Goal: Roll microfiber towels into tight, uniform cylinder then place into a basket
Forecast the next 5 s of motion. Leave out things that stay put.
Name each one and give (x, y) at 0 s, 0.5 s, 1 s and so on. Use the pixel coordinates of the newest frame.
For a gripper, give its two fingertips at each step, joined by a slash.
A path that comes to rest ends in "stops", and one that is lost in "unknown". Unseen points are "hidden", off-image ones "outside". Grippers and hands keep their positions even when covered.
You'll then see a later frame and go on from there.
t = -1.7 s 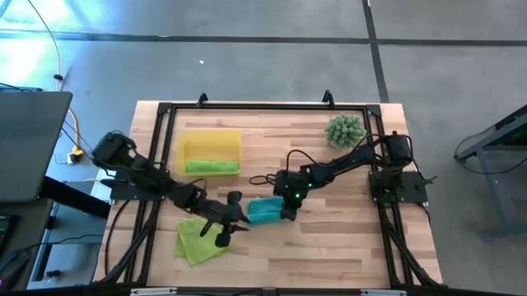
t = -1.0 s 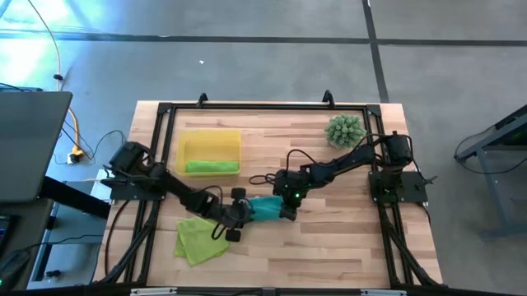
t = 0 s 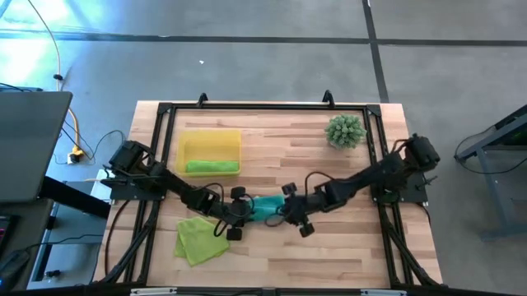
robot's right gripper: (283, 219)/(280, 211) (279, 217)/(277, 210) (280, 214)/(277, 204) (280, 212)/(279, 207) (278, 213)/(278, 212) (277, 214)/(277, 214) (276, 214)/(276, 211) (277, 205)/(276, 199) (274, 218)/(271, 207) stops

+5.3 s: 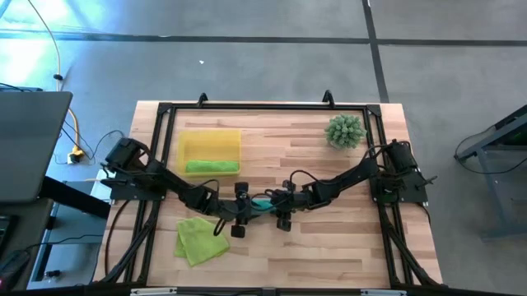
teal towel: (263, 206) (263, 206) (255, 190) (241, 163) (226, 141) (213, 144) (218, 149) (219, 152) stops
robot's left gripper: (261, 206)/(260, 215) (262, 201)/(262, 210) (260, 207)/(260, 207) (260, 184)/(260, 185) (219, 138)/(220, 138) (215, 142)/(215, 143) (218, 150)/(219, 151) (222, 153)/(223, 157) (218, 149)/(220, 156) (235, 168)/(237, 175) (210, 228)/(207, 236)
robot's right gripper: (273, 215)/(274, 208) (271, 215)/(272, 208) (279, 207)/(280, 200) (292, 193)/(294, 186) (298, 178)/(300, 171) (298, 170)/(301, 164) (297, 170)/(300, 163) (296, 171)/(298, 164) (296, 174)/(298, 167) (300, 174)/(302, 167) (298, 180)/(300, 172)

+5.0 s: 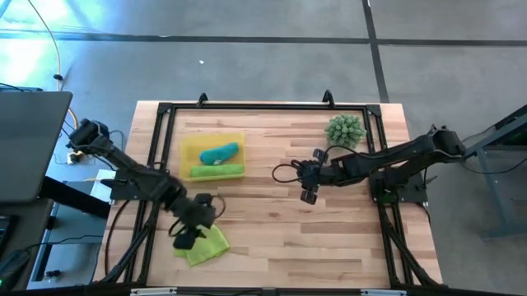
lime green towel: (201, 241) (202, 240) (223, 235) (260, 222) (266, 215) (268, 212) (272, 209) (275, 207) stops
robot's left gripper: (210, 228)/(207, 236) (197, 234)/(195, 242) (217, 229)/(215, 237) (265, 208)/(264, 216) (247, 215)/(246, 223) (239, 213)/(239, 222) (240, 214)/(240, 222) (232, 212)/(232, 221) (228, 216)/(227, 224) (226, 219)/(225, 228) (232, 217)/(231, 225)
robot's right gripper: (298, 180)/(300, 172) (297, 187)/(299, 180) (294, 190)/(296, 182) (291, 190)/(293, 183) (268, 197)/(270, 189) (269, 210)/(271, 203) (284, 207)/(285, 200) (273, 236)/(273, 228) (270, 233)/(270, 225) (271, 227)/(271, 224) (270, 225)/(270, 225)

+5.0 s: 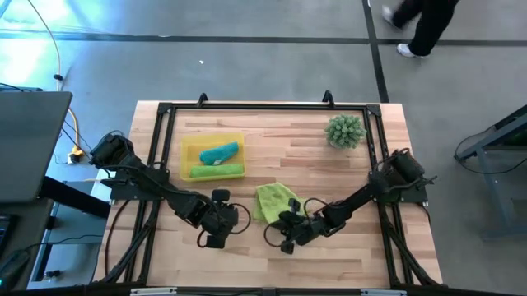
lime green towel: (278, 205) (270, 210) (267, 222) (265, 225) (265, 225) (261, 214) (261, 204) (261, 195) (261, 199) (262, 206) (263, 216)
robot's left gripper: (232, 217)/(231, 225) (257, 213)/(256, 222) (260, 204)/(260, 213) (248, 216)/(248, 224) (245, 218)/(245, 219) (233, 196)/(233, 196) (228, 177)/(228, 177) (227, 171)/(227, 171) (227, 154)/(227, 154) (234, 222)/(234, 222) (232, 208)/(232, 208)
robot's right gripper: (270, 225)/(270, 225) (274, 222)/(274, 222) (282, 223)/(282, 223) (283, 223)/(283, 223) (283, 222)/(283, 222) (290, 203)/(290, 203) (291, 183)/(291, 183) (293, 176)/(293, 176) (298, 154)/(298, 154) (301, 224)/(301, 224) (296, 209)/(296, 209)

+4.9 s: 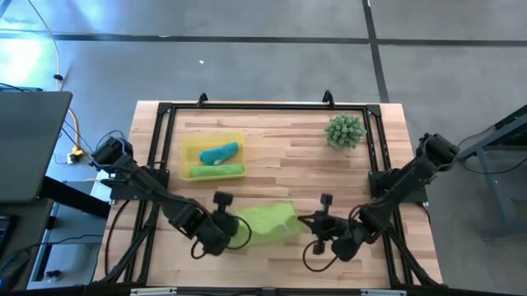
lime green towel: (263, 224) (262, 184) (261, 190) (263, 228) (263, 222) (262, 218) stops
robot's left gripper: (234, 223)/(234, 223) (228, 169)/(228, 169) (232, 207)/(232, 208) (231, 253)/(231, 253) (235, 229)/(235, 229) (236, 208)/(236, 208) (237, 203)/(237, 203) (238, 200)/(238, 200) (238, 200)/(238, 200) (237, 202)/(237, 203) (232, 202)/(232, 209)
robot's right gripper: (298, 217)/(298, 217) (295, 173)/(295, 173) (294, 197)/(294, 197) (304, 250)/(304, 250) (295, 223)/(295, 223) (297, 210)/(297, 210) (296, 204)/(296, 204) (295, 204)/(295, 204) (295, 214)/(296, 206) stops

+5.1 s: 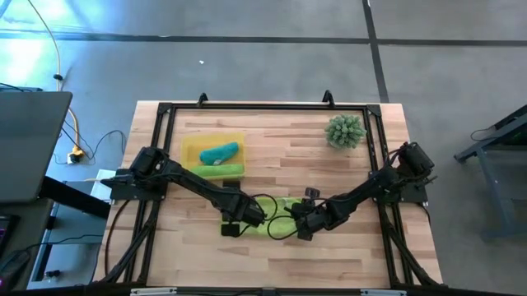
lime green towel: (261, 216) (261, 216) (262, 216) (262, 216) (263, 215) (263, 216) (262, 217) (261, 218) (260, 219) (262, 225) (261, 228)
robot's left gripper: (231, 205)/(231, 211) (230, 212)/(229, 218) (225, 208)/(225, 214) (233, 218)/(232, 224) (224, 234)/(223, 240) (237, 215)/(237, 220) (229, 220)/(229, 226) (228, 219)/(228, 224) (231, 214)/(231, 220) (245, 199)/(245, 205) (246, 206)/(247, 212)
robot's right gripper: (294, 216)/(296, 208) (294, 216)/(296, 208) (294, 216)/(296, 208) (294, 216)/(296, 208) (296, 214)/(298, 206) (294, 215)/(296, 207) (293, 215)/(296, 208) (292, 213)/(293, 205) (293, 218)/(294, 210) (298, 233)/(298, 225) (297, 233)/(297, 225)

